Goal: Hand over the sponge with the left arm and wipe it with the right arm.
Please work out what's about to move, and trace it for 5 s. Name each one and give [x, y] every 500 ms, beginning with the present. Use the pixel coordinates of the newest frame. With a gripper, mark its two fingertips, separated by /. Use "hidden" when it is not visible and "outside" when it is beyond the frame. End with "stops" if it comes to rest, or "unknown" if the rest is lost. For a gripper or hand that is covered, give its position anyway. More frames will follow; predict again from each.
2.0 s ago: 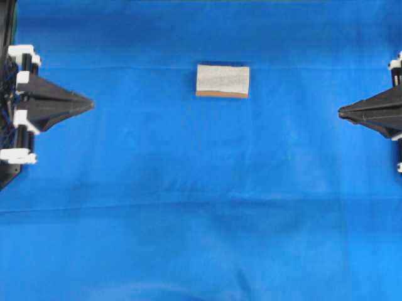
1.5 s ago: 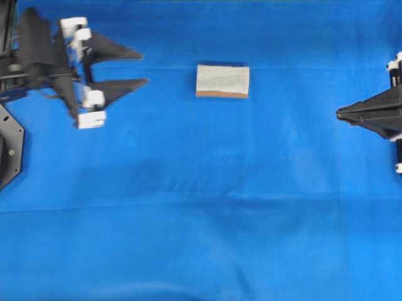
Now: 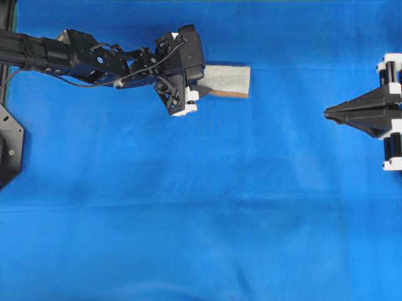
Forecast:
grey and orange sponge: [223, 81] [217, 76] [208, 103] [206, 125] [207, 127] [206, 127] [206, 126] [205, 126] [205, 126] [211, 128] [220, 140]
robot's left gripper: [207, 65]/[212, 87] [203, 64]/[206, 76] [188, 92]/[190, 106] [189, 117]/[189, 131] [189, 117]/[189, 131] [189, 117]/[189, 131] [189, 117]/[189, 131] [189, 120]/[189, 131] [183, 99]/[183, 147] [151, 91]/[151, 141] [151, 91]/[151, 141]
robot's right gripper: [332, 120]/[331, 106] [331, 118]/[330, 105] [329, 114]/[329, 100] [322, 114]/[322, 100] [269, 144]/[268, 92] [214, 145]/[216, 97] [204, 146]/[207, 101] [205, 134]/[206, 112] [207, 134]/[208, 112] [216, 134]/[217, 112] [225, 151]/[226, 132]

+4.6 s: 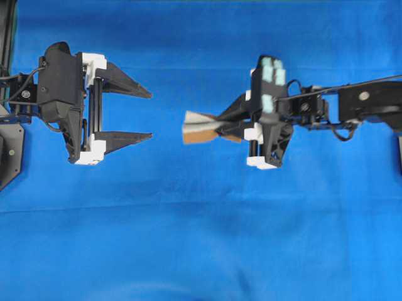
grey and orange sponge: [213, 128] [222, 144] [226, 116] [231, 89] [225, 127] [220, 166] [226, 132] [232, 96] [227, 140] [223, 161] [224, 137]
robot's right gripper: [217, 136]/[218, 115] [225, 152]/[227, 135] [225, 134]/[228, 117] [232, 90]/[237, 73] [227, 132]/[229, 115] [225, 190]/[224, 172] [228, 139]/[230, 122] [234, 93]/[239, 76] [228, 165]/[228, 147] [228, 181]/[227, 162] [227, 124]/[230, 107]

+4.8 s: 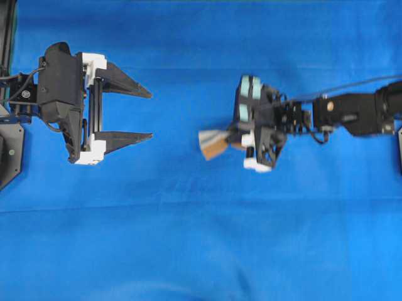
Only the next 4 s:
grey and orange sponge: [224, 142] [223, 130] [223, 124] [222, 126] [224, 128] stops
robot's left gripper: [151, 91]/[151, 141] [151, 91]/[151, 141] [151, 91]/[151, 141] [151, 91]/[151, 141] [151, 91]/[151, 141] [151, 91]/[151, 141] [142, 88]/[141, 139] [87, 79]/[84, 134] [52, 88]/[48, 141]
robot's right gripper: [227, 143]/[229, 126] [226, 123]/[229, 107] [224, 135]/[227, 114] [223, 146]/[228, 108] [225, 132]/[230, 90] [232, 130]/[237, 84] [248, 130]/[253, 83] [317, 124]/[320, 73] [355, 137]/[356, 91]

